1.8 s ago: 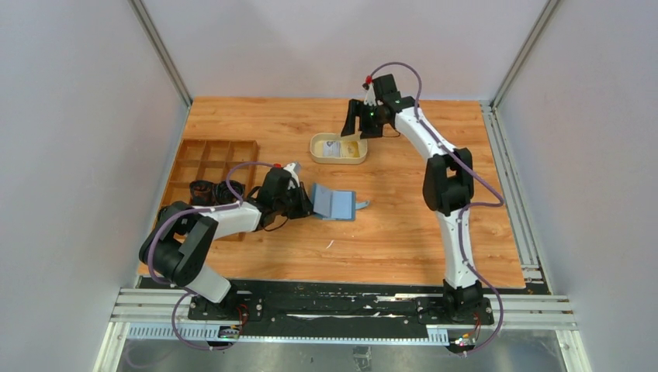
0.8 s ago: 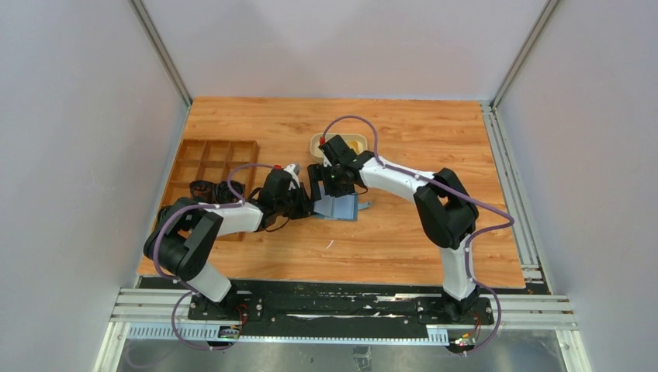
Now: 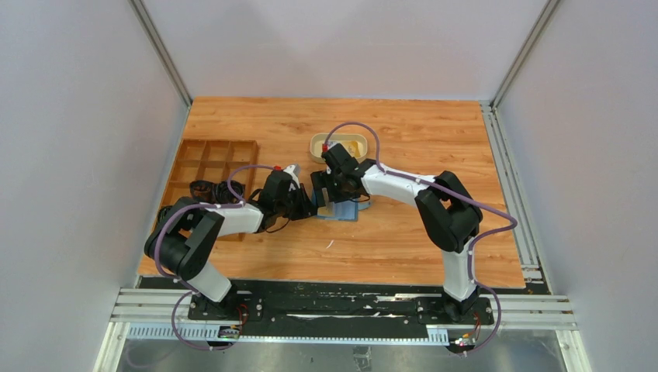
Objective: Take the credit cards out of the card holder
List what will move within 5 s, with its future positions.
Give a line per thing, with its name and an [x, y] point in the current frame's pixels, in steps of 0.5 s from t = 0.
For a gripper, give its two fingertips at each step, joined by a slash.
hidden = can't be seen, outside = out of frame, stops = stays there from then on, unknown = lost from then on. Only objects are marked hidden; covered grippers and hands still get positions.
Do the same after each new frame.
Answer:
robot's right gripper: [319, 205]/[343, 199] [316, 186]/[341, 177] [324, 198]/[349, 189] [331, 208]/[357, 201] [326, 205]/[352, 199] [320, 204]/[345, 197] [316, 203]/[341, 196] [332, 199]/[358, 191] [319, 201]/[340, 201] [320, 198]/[338, 203] [329, 193]/[345, 202]

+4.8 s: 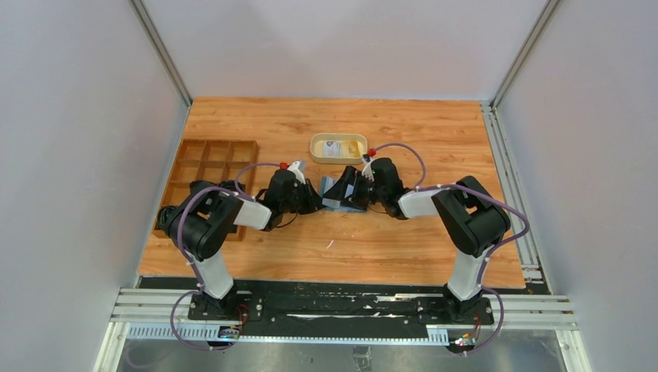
robot's right gripper: [326, 195]/[342, 202] [332, 187]/[344, 198] [331, 184]/[342, 196] [329, 186]/[342, 196] [328, 186]/[339, 193] [333, 186]/[339, 192] [339, 200]/[341, 202] [342, 194]/[347, 200] [341, 185]/[350, 191] [332, 184]/[342, 191] [331, 184]/[338, 190]

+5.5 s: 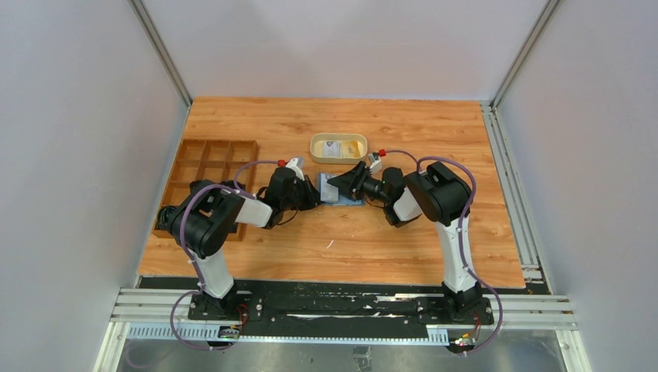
blue card holder: [340, 189] [341, 189] [341, 189] [341, 189] [341, 189] [341, 190] [334, 195] [327, 198] [320, 201] [317, 204] [315, 206]
white credit card: [330, 187] [331, 187] [335, 187] [340, 187] [349, 186] [365, 180] [367, 138] [348, 130] [327, 141] stops
robot's left gripper: [323, 203]/[324, 202] [323, 202]/[324, 202] [324, 202]/[324, 202] [324, 202]/[324, 202] [324, 202]/[324, 202] [323, 201]/[324, 201] [314, 205]/[314, 205] [309, 206]/[309, 206] [302, 209]/[303, 209] [298, 211]/[298, 211] [295, 213]/[295, 213]
robot's right gripper: [327, 181]/[331, 187] [326, 182]/[329, 188] [332, 187]/[334, 192] [339, 189]/[341, 194] [348, 193]/[348, 194] [367, 189]/[367, 189] [379, 136]/[379, 136] [349, 138]/[350, 138] [325, 150]/[325, 150] stops

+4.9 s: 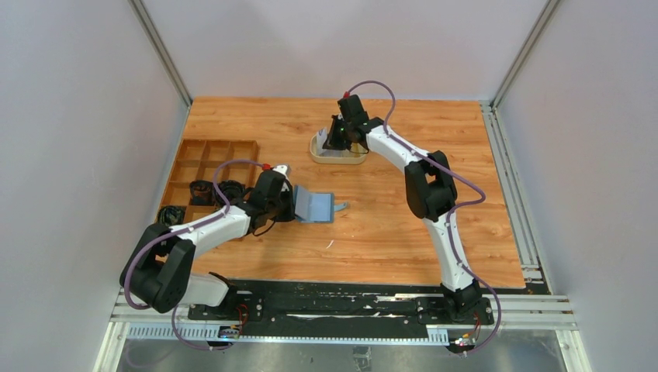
robot's right gripper: [325, 147]/[325, 147] [327, 156]/[328, 156] [320, 152]/[335, 157] [318, 128]/[339, 129] [310, 193]/[332, 188] [302, 198]/[323, 192] [304, 201]/[325, 195] [310, 207]/[332, 199] [314, 190]/[340, 180] [309, 200]/[333, 193] [305, 194]/[324, 198]

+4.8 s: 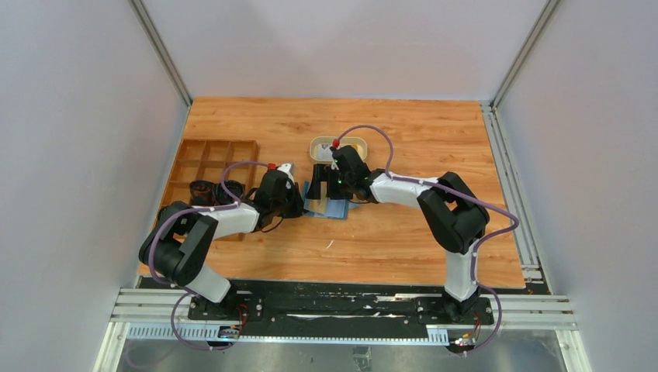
gold credit card: [318, 200] [314, 199] [311, 198] [309, 196] [311, 197] [318, 197] [327, 193] [330, 181] [339, 163] [350, 147] [354, 143]
robot's right gripper: [308, 197]/[330, 197] [304, 192]/[320, 201] [307, 189]/[316, 202] [306, 188]/[310, 199] [302, 196]/[305, 205] [311, 197]/[313, 206] [322, 204]/[322, 204] [330, 204]/[331, 205] [341, 157]/[341, 157] [348, 161]/[349, 161] [354, 154]/[354, 154]

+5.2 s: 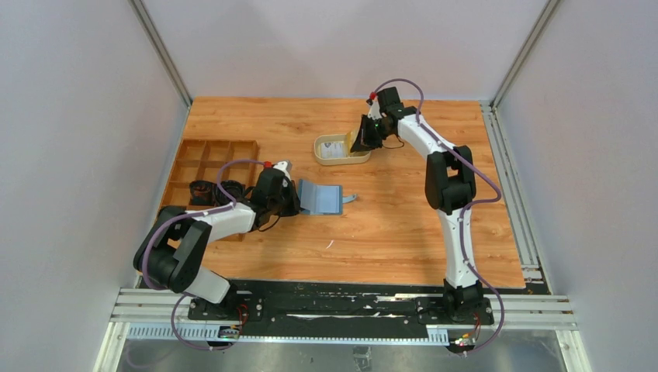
robot's right gripper: [353, 151]/[353, 151] [352, 151]/[352, 151] [355, 154]/[355, 154] [357, 153]/[361, 154] [365, 146]/[384, 149] [362, 138]/[385, 137] [303, 192]/[325, 186] [296, 195]/[318, 189] stops

